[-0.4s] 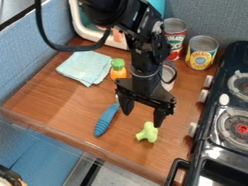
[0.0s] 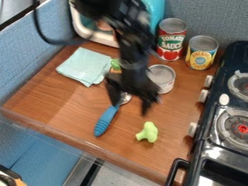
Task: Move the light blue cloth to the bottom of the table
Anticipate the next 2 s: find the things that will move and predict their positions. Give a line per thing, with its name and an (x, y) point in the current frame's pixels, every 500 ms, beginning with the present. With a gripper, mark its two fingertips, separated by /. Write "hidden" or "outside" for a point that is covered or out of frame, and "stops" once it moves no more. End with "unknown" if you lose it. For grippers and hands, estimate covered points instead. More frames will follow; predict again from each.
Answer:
black robot gripper: (115, 106)/(144, 115) (82, 69)/(106, 77) (68, 59)/(90, 66) (75, 62)/(94, 68) (78, 66)/(96, 72)

